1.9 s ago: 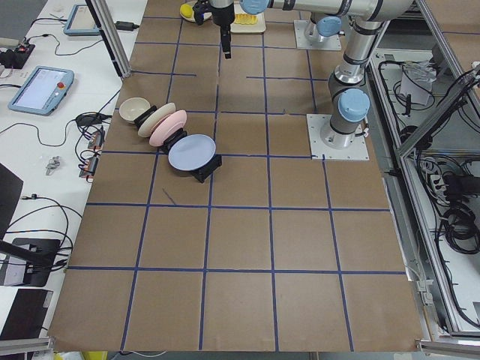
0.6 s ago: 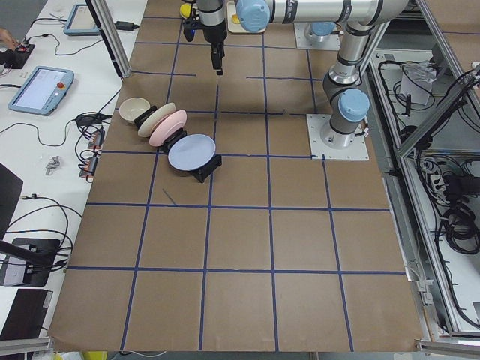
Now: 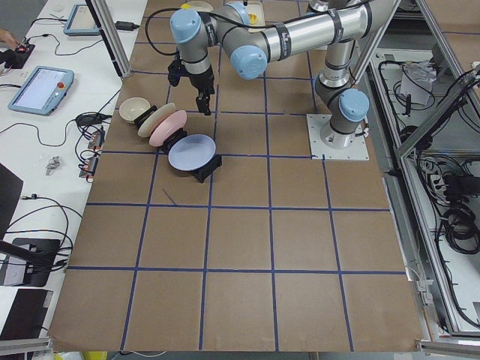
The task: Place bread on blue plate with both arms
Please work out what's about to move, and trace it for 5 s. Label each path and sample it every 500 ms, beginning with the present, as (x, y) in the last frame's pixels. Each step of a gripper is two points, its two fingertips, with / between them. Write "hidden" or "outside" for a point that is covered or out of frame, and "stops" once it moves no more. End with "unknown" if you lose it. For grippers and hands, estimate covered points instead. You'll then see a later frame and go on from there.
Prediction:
blue plate: (192, 152) (192, 152) (192, 152) (192, 152) (192, 152) (195, 144) (205, 120) (216, 96) (221, 76) (216, 69) (215, 72)
left gripper: (208, 115)/(203, 111) (194, 142)/(193, 138) (180, 169)/(184, 165) (173, 182)/(178, 177) (170, 180)/(175, 176) (172, 170)/(177, 167) (184, 141)/(188, 139) (195, 113)/(199, 112) (202, 90)/(206, 89) (199, 81)/(203, 81) (199, 83)/(202, 82)
right gripper: (246, 9)/(246, 5) (246, 14)/(246, 9) (246, 18)/(246, 14) (246, 21)/(246, 16) (245, 21)/(245, 16) (245, 22)/(245, 16) outside outside outside outside outside

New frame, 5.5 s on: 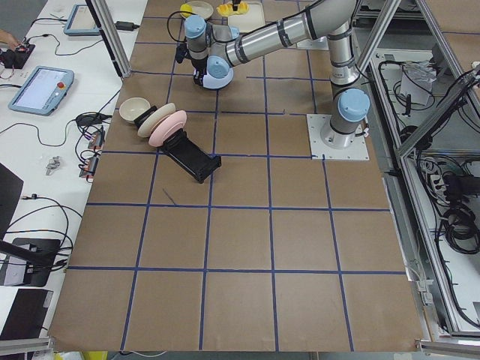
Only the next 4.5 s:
yellow ridged bread: (233, 9) (220, 34) (208, 59) (207, 67) (210, 71) stops
left gripper: (198, 85)/(201, 83) (207, 75)/(208, 73) (216, 65)/(215, 62) (219, 63)/(218, 60) (220, 64)/(219, 61) (220, 63)/(219, 61) stops
right gripper: (235, 11)/(235, 6) (224, 36)/(224, 31) (212, 61)/(212, 56) (210, 69)/(210, 64) (212, 73)/(212, 68) (213, 67)/(213, 62) (215, 60)/(215, 55) (215, 56)/(215, 51) outside outside

